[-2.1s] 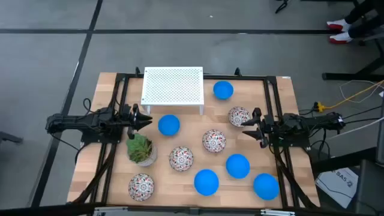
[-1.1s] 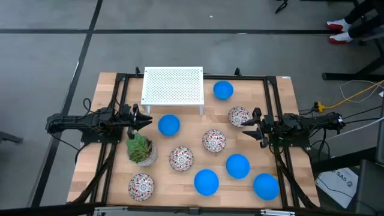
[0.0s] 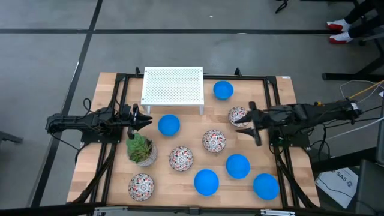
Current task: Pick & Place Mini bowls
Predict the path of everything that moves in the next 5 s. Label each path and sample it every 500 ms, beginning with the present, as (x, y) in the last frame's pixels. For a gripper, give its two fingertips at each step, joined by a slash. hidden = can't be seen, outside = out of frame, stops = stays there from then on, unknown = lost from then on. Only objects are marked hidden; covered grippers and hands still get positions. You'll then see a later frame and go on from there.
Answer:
robot's right gripper: (233, 132)/(232, 124) (204, 124)/(204, 116) (196, 124)/(198, 117) (207, 113)/(211, 107) (216, 102)/(220, 95) (224, 96)/(227, 90) (221, 95)/(225, 89) (221, 97)/(224, 91) (222, 94)/(225, 89) (220, 98)/(223, 92) (221, 100)/(224, 94)

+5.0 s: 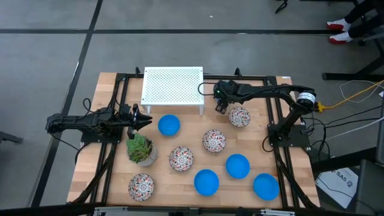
blue mini bowl: (223, 90) hidden hidden hidden hidden (230, 82) (230, 69) (222, 54) (207, 53) (193, 64) (189, 74)
robot's right gripper: (221, 100)/(224, 94) (218, 100)/(221, 95) (219, 100)/(221, 95) (219, 99)/(219, 99) (222, 98)/(222, 98) (228, 91)/(228, 91) (227, 78)/(227, 78) (222, 63)/(222, 63) (207, 65)/(207, 65) (196, 76)/(196, 76) (193, 86)/(193, 86)

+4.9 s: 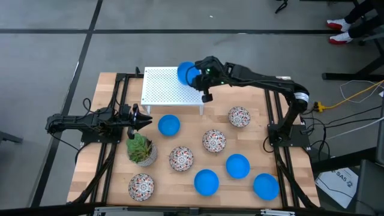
robot's right gripper: (192, 84)/(192, 84) (194, 87)/(194, 87) (194, 88)/(194, 87) (195, 90)/(194, 85) (202, 93)/(201, 88) (211, 114)/(210, 110) (210, 127)/(211, 122) (214, 147)/(216, 142) (225, 175)/(228, 170) (235, 183)/(238, 178) (236, 179)/(239, 174)

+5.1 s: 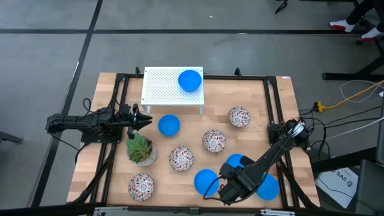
blue mini bowl: (238, 166) (238, 166) (238, 164) (238, 164) (237, 165) (237, 167) (236, 170) (231, 170) (225, 167) (207, 164) (195, 153)
robot's right gripper: (234, 180)/(237, 176) (231, 184)/(234, 179) (230, 186)/(233, 182) (233, 175)/(235, 170) (230, 174)/(232, 170) (228, 178)/(230, 175) (230, 180)/(230, 180) (228, 182)/(228, 182) (220, 178)/(220, 177) (201, 176)/(201, 176) (189, 169)/(189, 169)

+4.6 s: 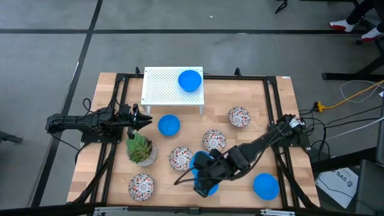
blue mini bowl: (202, 163) (194, 150) (185, 137) (181, 119) (178, 102) (180, 83) (185, 68) (188, 71) (191, 73) (192, 75) (192, 76)
robot's right gripper: (197, 175)/(197, 175) (187, 167)/(187, 167) (183, 151)/(183, 151) (179, 133)/(179, 132) (176, 116)/(176, 116) (181, 95)/(181, 95) (187, 79)/(187, 79) (191, 81)/(191, 80) (194, 84)/(194, 84) stops

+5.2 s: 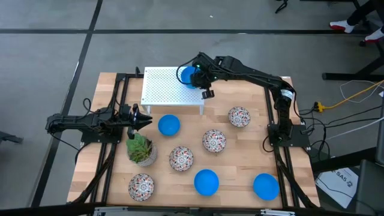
robot's right gripper: (197, 84)/(197, 81) (198, 83)/(197, 79) (198, 84)/(198, 78) (201, 97)/(200, 92) (203, 108)/(202, 103) (207, 120)/(206, 115) (206, 137)/(208, 133) (211, 157)/(215, 154) (227, 179)/(232, 176) (243, 192)/(248, 189) (252, 193)/(256, 190)

